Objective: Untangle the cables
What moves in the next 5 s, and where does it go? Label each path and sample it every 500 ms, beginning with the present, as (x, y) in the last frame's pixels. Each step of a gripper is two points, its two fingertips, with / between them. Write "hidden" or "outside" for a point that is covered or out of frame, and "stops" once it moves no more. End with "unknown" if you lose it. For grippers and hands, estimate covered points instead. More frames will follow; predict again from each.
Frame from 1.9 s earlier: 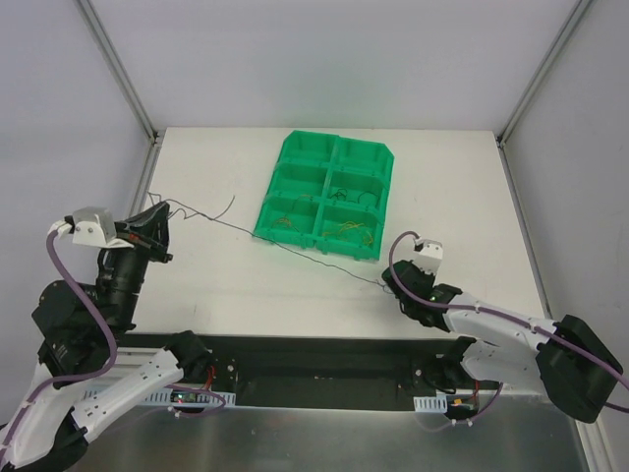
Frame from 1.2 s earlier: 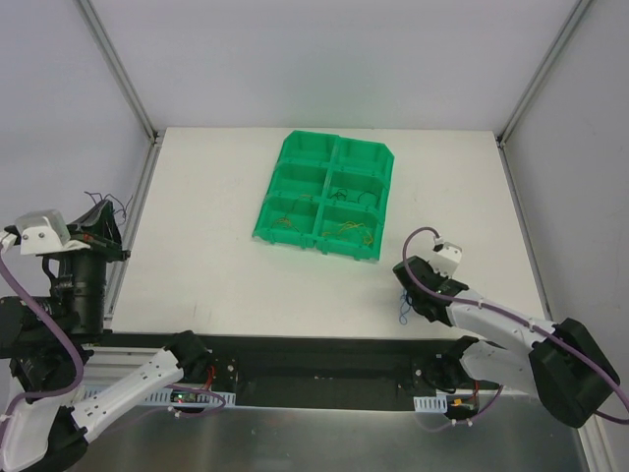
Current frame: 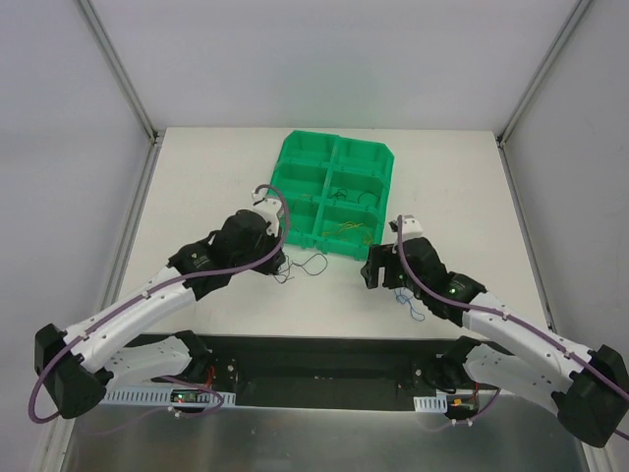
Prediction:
dark purple cable: (297, 265) (297, 270) (299, 272) (293, 271) hidden (301, 262) (312, 195) (292, 163) (291, 177) (291, 184) (291, 184)
robot's left gripper: (285, 257)/(286, 257) (292, 257)/(300, 259) (265, 243)/(290, 251) (233, 200)/(263, 213) (226, 189)/(258, 202) (202, 193)/(236, 202) (202, 192)/(236, 201) (202, 192)/(235, 200) (202, 191)/(235, 200) (208, 191)/(241, 200) (230, 195)/(261, 207)
robot's right gripper: (363, 270)/(390, 265) (340, 281)/(364, 275) (311, 272)/(338, 264) (295, 267)/(324, 262) (308, 264)/(308, 264) (306, 258)/(306, 258) (314, 171)/(314, 171) (296, 159)/(296, 159) (295, 164)/(300, 163) (312, 173)/(330, 170) (390, 275)/(416, 279)

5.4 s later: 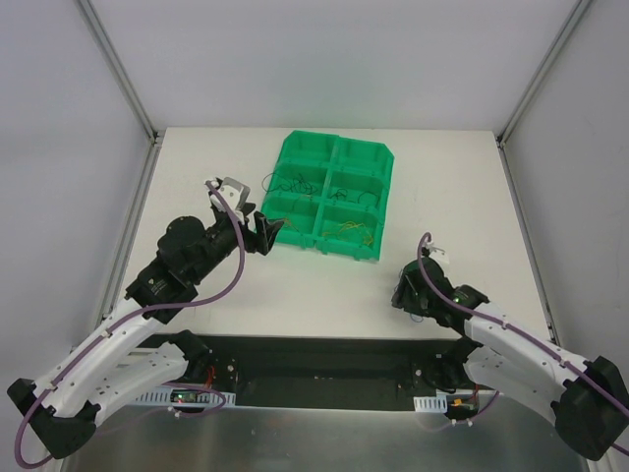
blue cable: (408, 298) (380, 287) (346, 260) (317, 233) (314, 229) (310, 226) (305, 225) (328, 223) (380, 205) (399, 190) (378, 154)
robot's left gripper: (257, 204)/(283, 218) (272, 210)/(291, 224) (309, 230)/(320, 258) (303, 226)/(315, 240) (302, 226)/(320, 240) (309, 231)/(322, 243) (287, 220)/(290, 222) (269, 217)/(273, 218) (248, 211)/(266, 212) (250, 208)/(278, 215) (252, 209)/(280, 217)
robot's right gripper: (394, 299)/(408, 303) (379, 300)/(379, 300) (340, 241)/(340, 241) (310, 235)/(310, 235) (311, 231)/(311, 231) (303, 229)/(303, 229) (313, 233)/(313, 233) (351, 234)/(351, 234) (391, 214)/(391, 214) (381, 165)/(381, 165) (373, 132)/(373, 132)

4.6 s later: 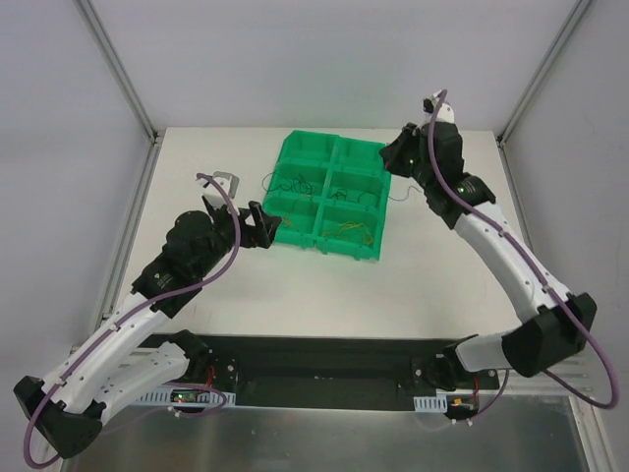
blue cable: (401, 187) (370, 143) (358, 155) (358, 158) (358, 158) (358, 158) (358, 158) (355, 158) (350, 158) stops
robot's right gripper: (383, 151)/(383, 151) (369, 132)/(369, 132) (359, 141)/(362, 142) (360, 155)/(377, 161) (366, 180)/(384, 181) (372, 180)/(386, 178) (371, 176)/(384, 174) (372, 181)/(385, 180) (375, 179)/(378, 179) (374, 178)/(374, 178) (371, 165)/(371, 165)

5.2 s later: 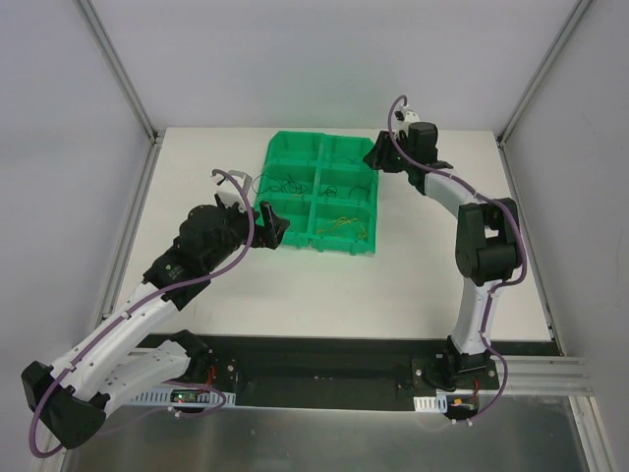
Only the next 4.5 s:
robot's right gripper: (365, 159)/(377, 160) (363, 171)/(377, 171) (359, 167)/(371, 166) (362, 169)/(371, 169) (366, 171)/(366, 171) (363, 150)/(363, 150) (354, 128)/(354, 128) (344, 149)/(358, 149) (377, 193)/(406, 193) (429, 234)/(464, 234)

